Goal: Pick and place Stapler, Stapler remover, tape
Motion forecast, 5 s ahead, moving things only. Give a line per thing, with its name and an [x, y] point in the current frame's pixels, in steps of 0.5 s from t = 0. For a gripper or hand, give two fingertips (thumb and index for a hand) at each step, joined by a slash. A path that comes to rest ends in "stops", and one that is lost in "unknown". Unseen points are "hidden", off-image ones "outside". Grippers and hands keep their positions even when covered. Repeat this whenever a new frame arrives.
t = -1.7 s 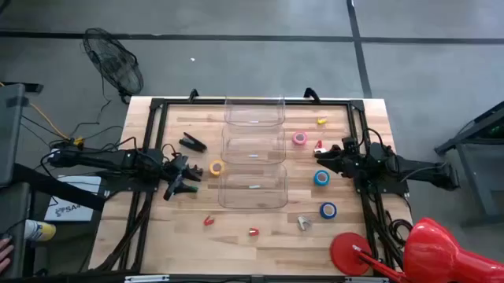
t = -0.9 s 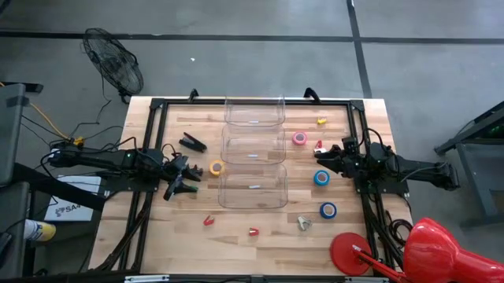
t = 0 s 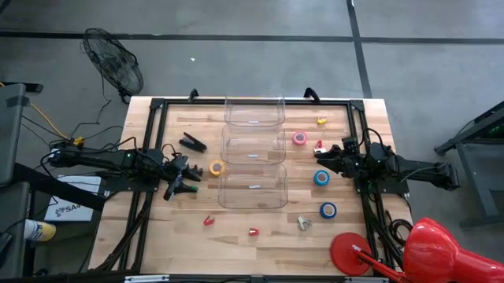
robot's right gripper: [317, 161]/[314, 156] [317, 161]/[314, 156] [317, 161]/[314, 156] [317, 161]/[314, 156] [317, 161]/[314, 156] [317, 161]/[314, 157] [320, 153]/[323, 147] [306, 150]/[310, 139] [300, 147]/[302, 135] [296, 149]/[298, 138] [296, 150]/[297, 141]

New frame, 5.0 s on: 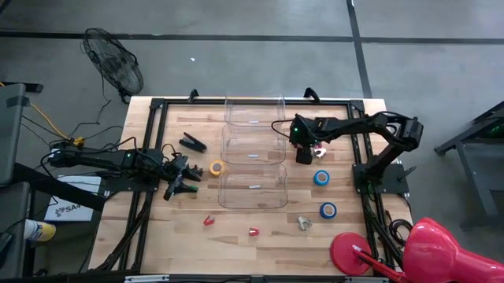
pink tape roll: [299, 138] hidden hidden hidden hidden [254, 123] stops
hand on the right: outside outside outside outside [246, 281]/[265, 267] [252, 281]/[271, 270] [271, 281]/[289, 277] [292, 281]/[309, 275] [311, 281]/[328, 281] [315, 281]/[333, 279] [320, 281]/[337, 274]
robot's right gripper: [296, 150]/[297, 141] [297, 142]/[298, 141] [285, 119]/[286, 118] [267, 113]/[268, 112] [261, 117]/[263, 115] [259, 116]/[266, 112] [289, 110]/[297, 104] [301, 118]/[310, 114] [308, 119]/[318, 122] [313, 117]/[321, 121] [315, 115]/[323, 121]

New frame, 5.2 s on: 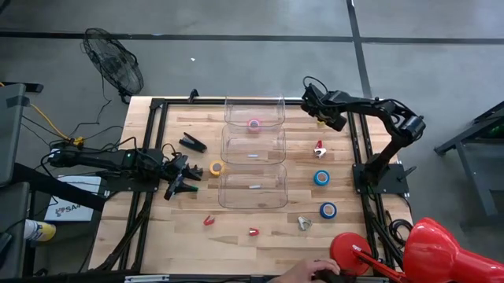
hand on the right: [324, 281]/[339, 272] [327, 279]/[338, 266] [330, 275]/[340, 262] [328, 273]/[337, 259] [329, 270]/[339, 257] [328, 272]/[338, 258] [324, 278]/[335, 266] outside outside outside outside
robot's right gripper: [315, 115]/[323, 120] [314, 115]/[323, 122] [315, 116]/[324, 122] [313, 119]/[323, 125] [315, 119]/[324, 124] [318, 119]/[322, 121] [315, 122]/[317, 123] [305, 126]/[307, 126] [284, 127]/[285, 125] [265, 137]/[266, 135] [263, 149]/[263, 146]

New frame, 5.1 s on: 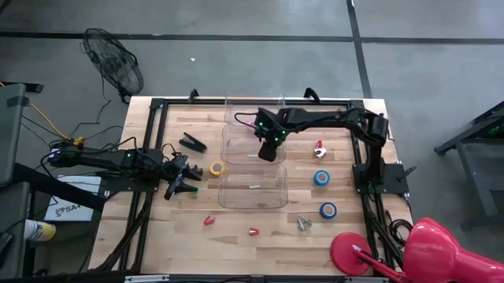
robot's right gripper: [262, 150]/[264, 147] [267, 150]/[270, 145] [267, 143]/[273, 136] [306, 125]/[316, 122] [318, 142]/[328, 141] [313, 142]/[324, 144] [312, 141]/[322, 143] [310, 144]/[319, 146] [311, 146]/[316, 147] [311, 145]/[313, 145] [298, 132]/[300, 132]

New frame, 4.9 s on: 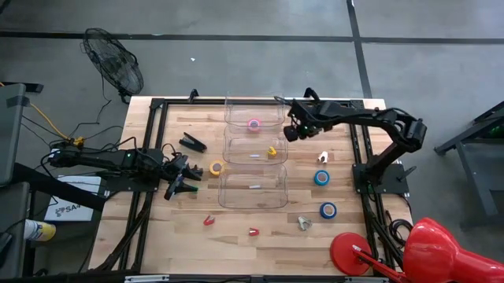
robot's right gripper: [300, 135]/[302, 134] [281, 130]/[283, 129] [267, 146]/[268, 144] [265, 151]/[268, 147] [269, 140]/[276, 135] [303, 142]/[312, 142] [313, 155]/[326, 156] [312, 158]/[326, 161] [311, 155]/[324, 159] [313, 158]/[323, 160] [313, 160]/[319, 160]

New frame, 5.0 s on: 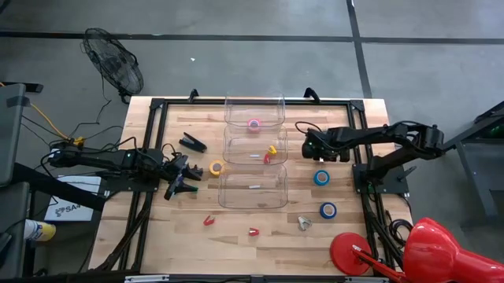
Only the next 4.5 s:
pink and metal staple remover: [323, 157] [323, 157] hidden hidden [278, 167] [268, 178] hidden hidden [272, 196] [272, 196]
robot's right gripper: [313, 160]/[319, 160] [314, 160]/[318, 161] [305, 163]/[308, 162] [292, 158]/[294, 155] [276, 176]/[277, 172] [267, 189]/[268, 185] [266, 192]/[267, 188] [266, 196]/[268, 188] [287, 174]/[291, 165] [302, 180]/[307, 172]

